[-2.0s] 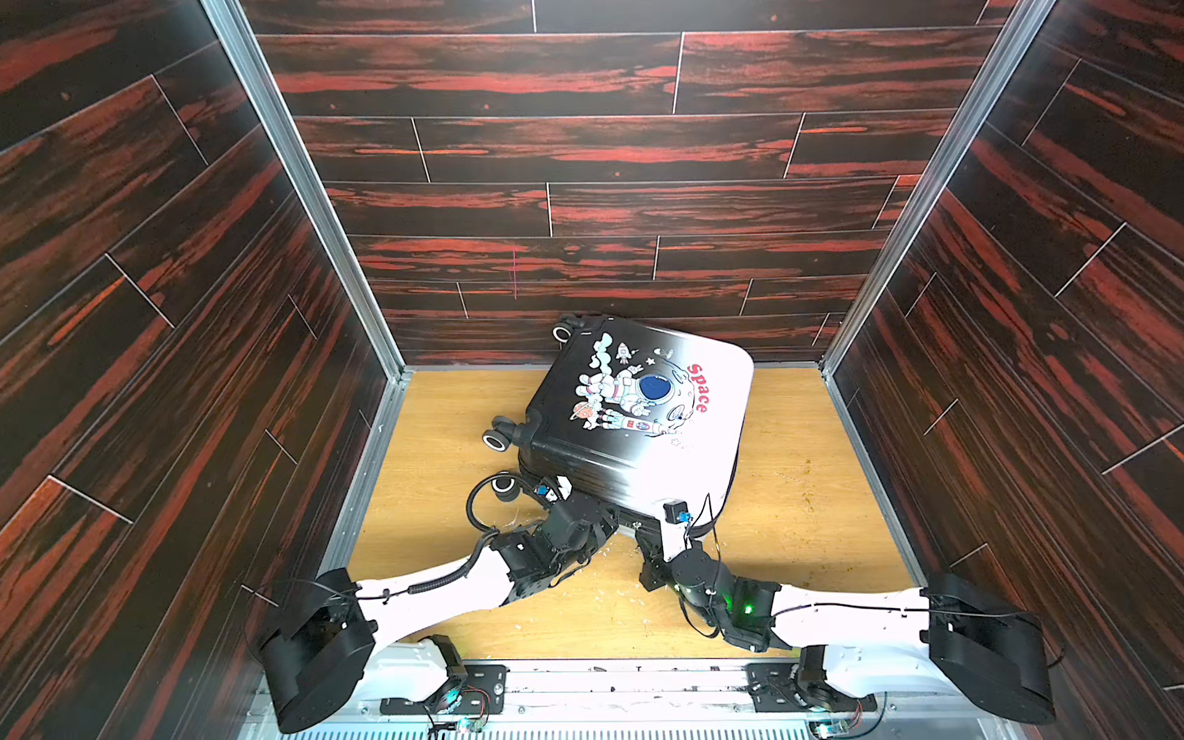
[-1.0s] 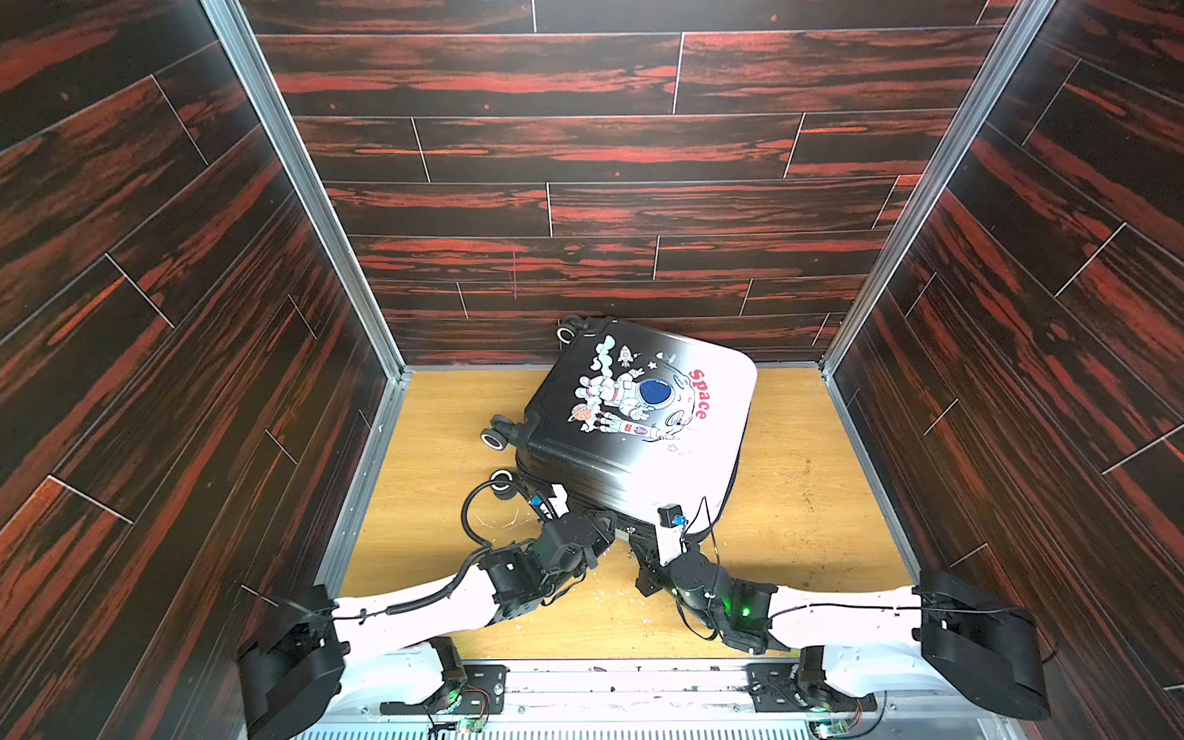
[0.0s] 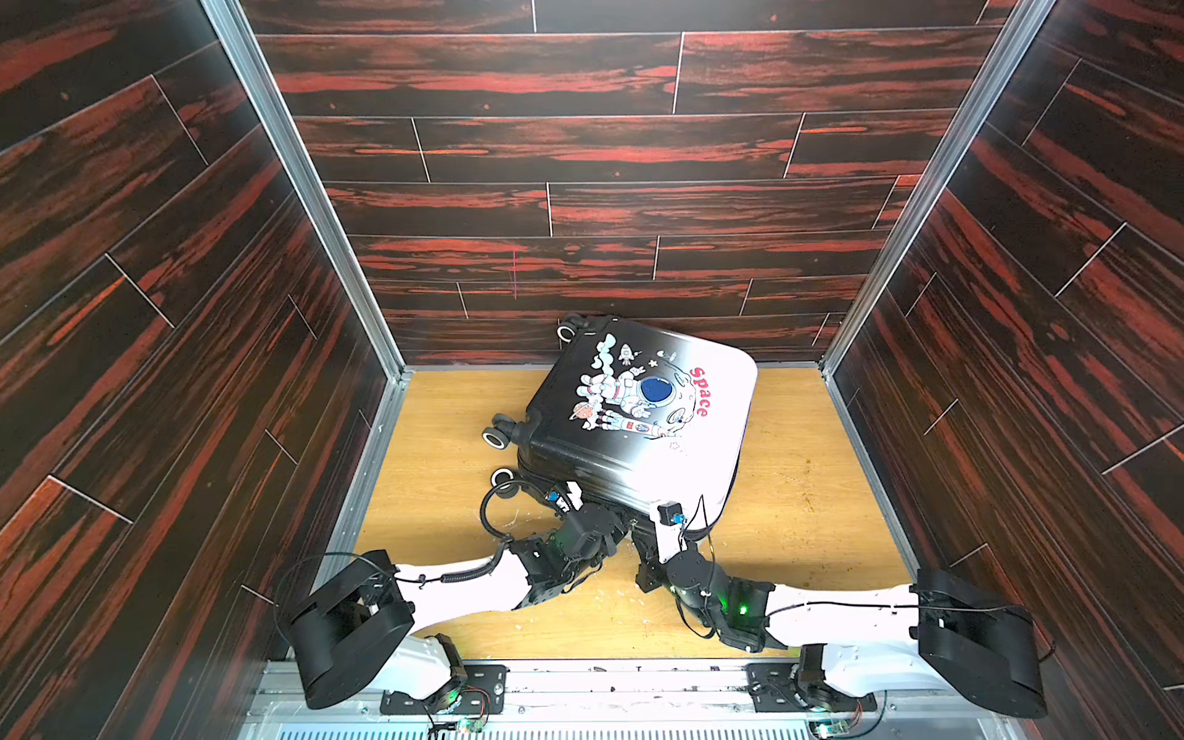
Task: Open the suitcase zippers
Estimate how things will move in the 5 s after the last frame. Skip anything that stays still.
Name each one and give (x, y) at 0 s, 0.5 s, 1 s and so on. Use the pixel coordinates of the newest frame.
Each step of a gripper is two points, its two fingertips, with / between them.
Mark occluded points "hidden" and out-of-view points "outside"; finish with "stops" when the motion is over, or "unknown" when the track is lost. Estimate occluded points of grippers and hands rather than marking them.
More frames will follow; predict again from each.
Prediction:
robot's left gripper: (616, 518)/(624, 509) (601, 499)/(601, 499) (612, 499)/(612, 498) (622, 500)/(622, 500) (622, 500)/(622, 500) (622, 500)/(622, 499) (594, 504)/(595, 503) (568, 504)/(569, 503) (601, 515)/(601, 515) stops
robot's right gripper: (631, 537)/(632, 537) (649, 552)/(650, 551) (625, 554)/(642, 544) (628, 534)/(646, 524) (619, 520)/(634, 509) (621, 507)/(624, 504) (653, 518)/(654, 517) (647, 540)/(651, 538) (607, 551)/(627, 534) (632, 550)/(649, 537) (627, 541)/(643, 528)

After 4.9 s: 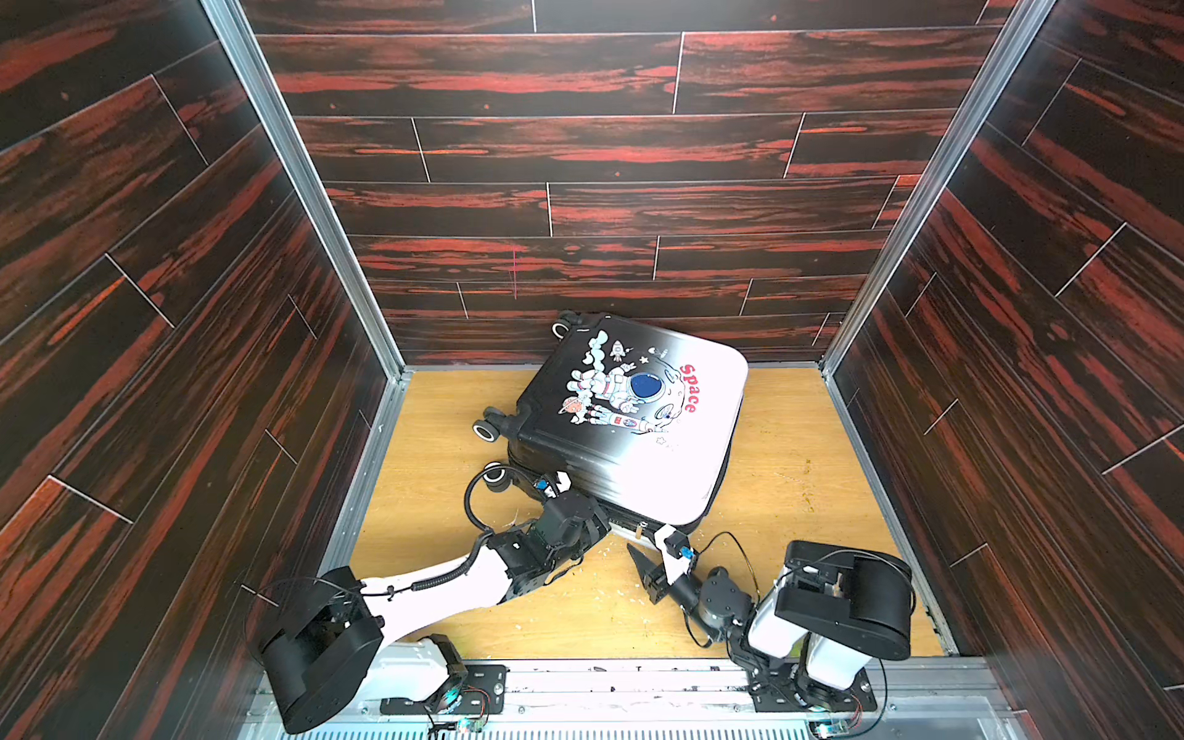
black and white astronaut suitcase: (622, 420) (622, 416) (622, 414) (616, 410) (610, 412) (599, 419) (590, 424) stops
robot's left gripper: (609, 513)/(609, 512) (611, 510)/(611, 510) (612, 509)/(613, 509) (614, 504)/(615, 504) (609, 504)/(609, 504) (585, 506)/(586, 505) (553, 508)/(553, 507) stops
robot's right gripper: (629, 544)/(646, 532) (617, 526)/(629, 516) (617, 524)/(632, 515) (638, 508)/(642, 508) (645, 511)/(646, 511) (655, 526)/(655, 526) (667, 499)/(668, 499) (636, 546)/(656, 537) (618, 554)/(632, 551) (617, 544)/(621, 544) (630, 538)/(631, 538)

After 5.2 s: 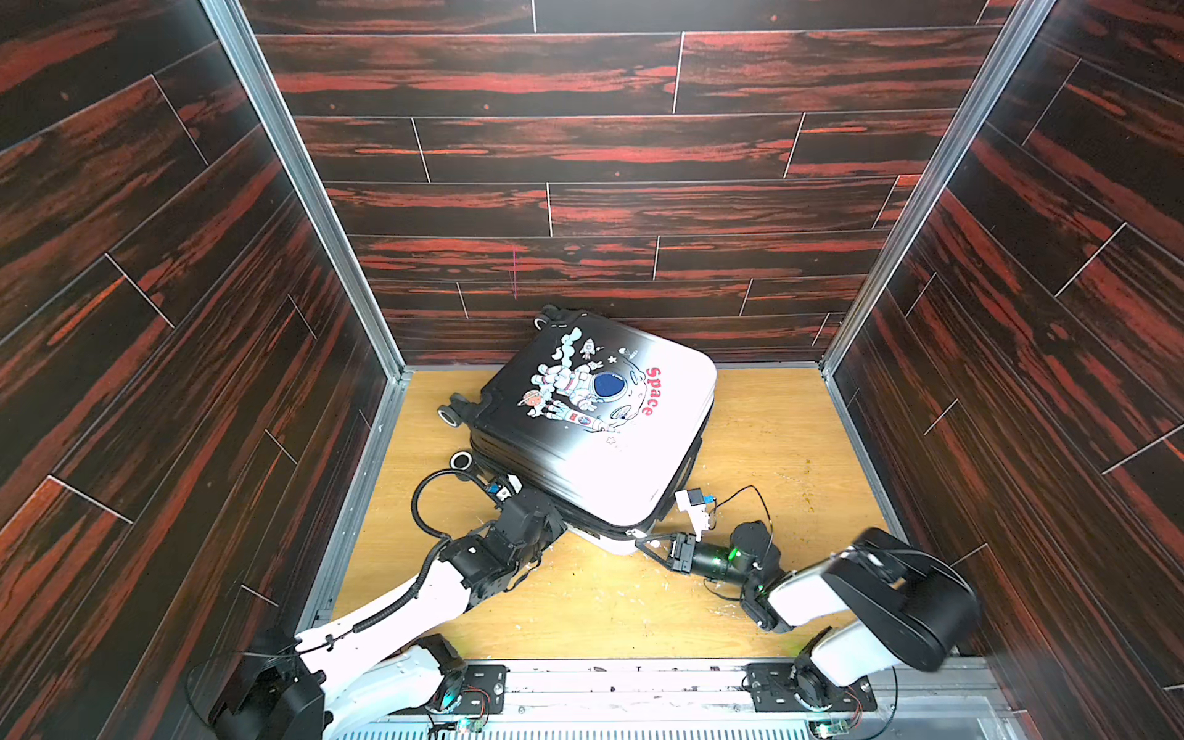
black and white astronaut suitcase: (586, 425) (583, 430) (581, 436) (590, 433) (602, 428) (614, 424) (606, 418) (603, 416) (605, 416) (607, 420) (603, 427)
robot's left gripper: (554, 513)/(555, 512) (536, 517)/(537, 516) (525, 519)/(526, 519) (519, 495)/(519, 494) (438, 457)/(473, 427) (482, 525)/(517, 499) (554, 537)/(578, 510) (564, 529)/(579, 506) (569, 512)/(575, 501) (570, 510)/(571, 506) (542, 511)/(544, 506)
robot's right gripper: (637, 541)/(637, 541) (651, 529)/(651, 529) (676, 505)/(676, 505) (698, 521)/(699, 521) (688, 535)/(688, 535) (638, 523)/(639, 523) (620, 518)/(621, 518) (619, 519)/(620, 519) (614, 516)/(614, 517) (636, 524)/(637, 524) (678, 535)/(678, 535)

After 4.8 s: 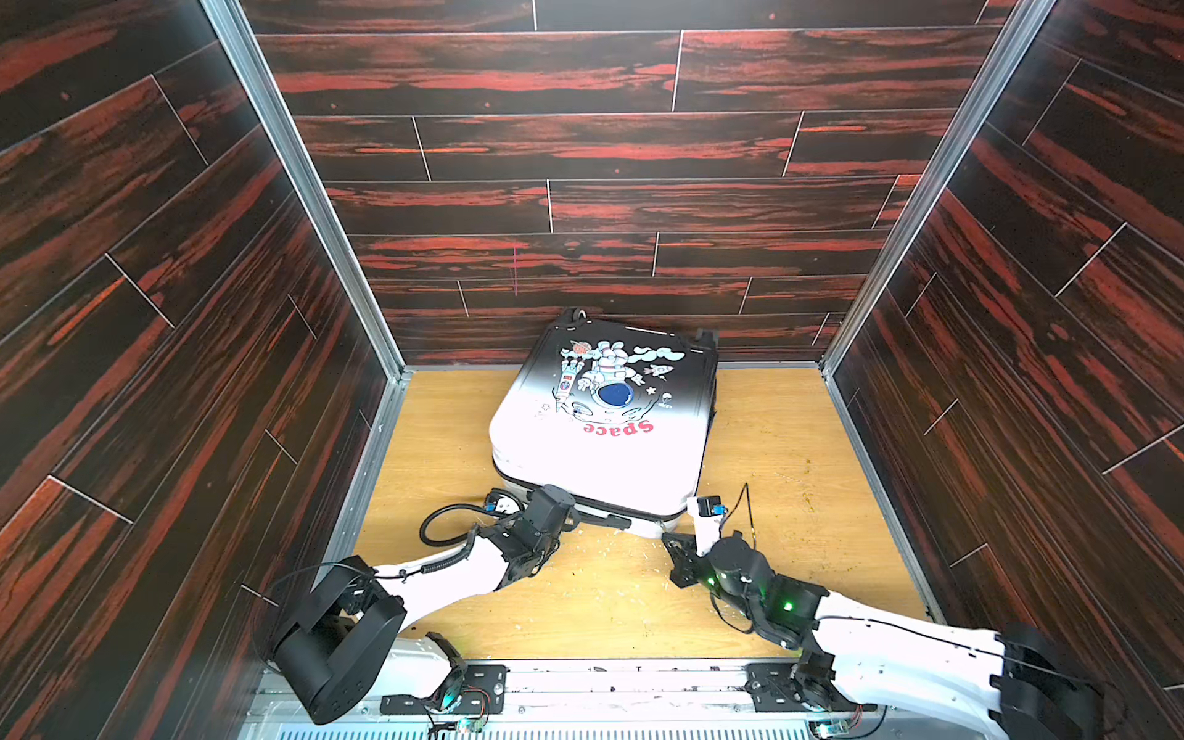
black and white astronaut suitcase: (607, 424) (598, 431) (587, 423) (586, 422) (586, 422) (586, 422) (592, 424) (619, 428) (659, 444) stops
robot's left gripper: (550, 510)/(551, 505) (529, 516)/(531, 511) (531, 514)/(534, 511) (526, 529)/(527, 529) (585, 529)/(609, 528) (427, 395)/(474, 368) (484, 407)/(510, 377) (544, 456)/(575, 429) (539, 407)/(583, 389) (506, 440)/(529, 402) (523, 425)/(529, 408)
robot's right gripper: (664, 536)/(664, 536) (688, 525)/(688, 524) (694, 483)/(695, 482) (692, 479)/(719, 472) (709, 438)/(742, 442) (688, 401)/(719, 415) (667, 369)/(689, 386) (661, 349)/(683, 356) (691, 333)/(724, 340) (733, 416)/(768, 432) (761, 456)/(795, 475)

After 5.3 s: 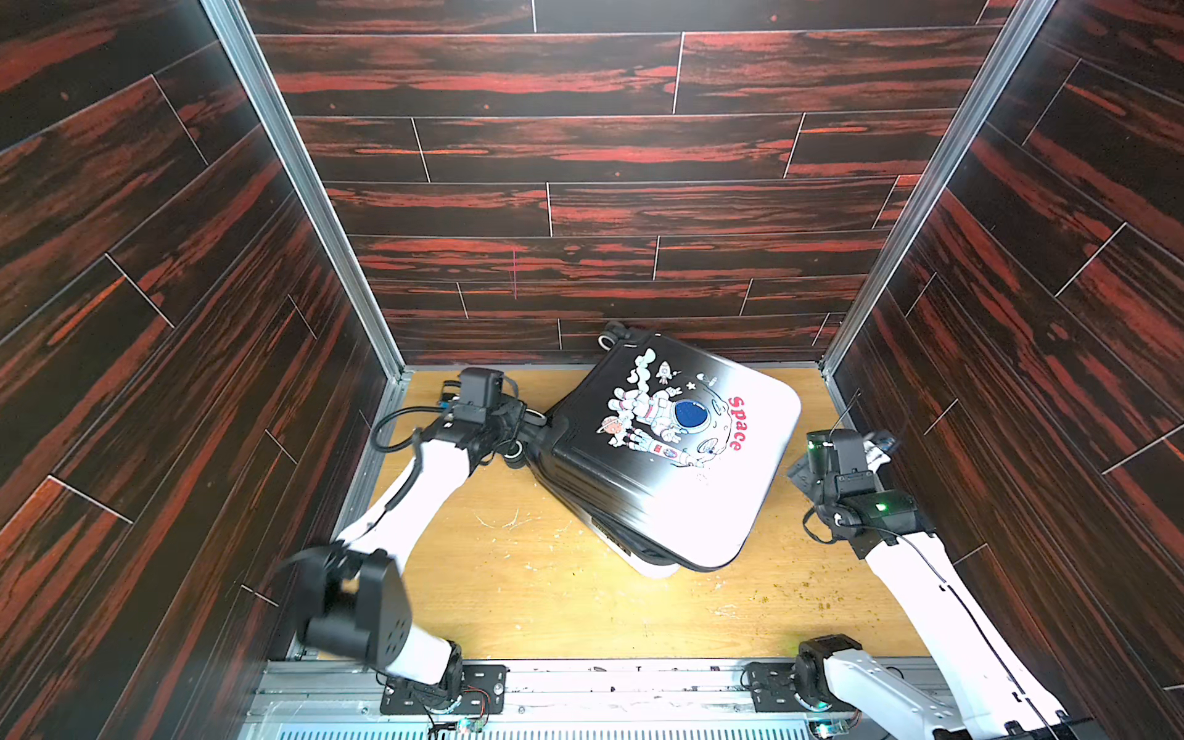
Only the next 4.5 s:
black and white astronaut suitcase: (662, 450) (632, 461) (616, 453) (613, 422) (611, 383) (608, 361) stops
robot's left gripper: (514, 424)/(520, 405) (468, 390)/(474, 367) (474, 298)/(480, 275) (483, 275)/(490, 253) (425, 283)/(441, 233) (414, 314)/(454, 278) (408, 372)/(456, 347) (417, 468)/(464, 457) (428, 486)/(472, 475) (428, 472)/(472, 461)
robot's right gripper: (810, 462)/(843, 492) (800, 471)/(836, 498) (738, 486)/(750, 480) (718, 425)/(733, 422) (703, 295)/(719, 294) (688, 258)/(705, 260) (704, 245)/(732, 247) (767, 356)/(814, 365) (769, 478)/(813, 486) (778, 452)/(823, 461)

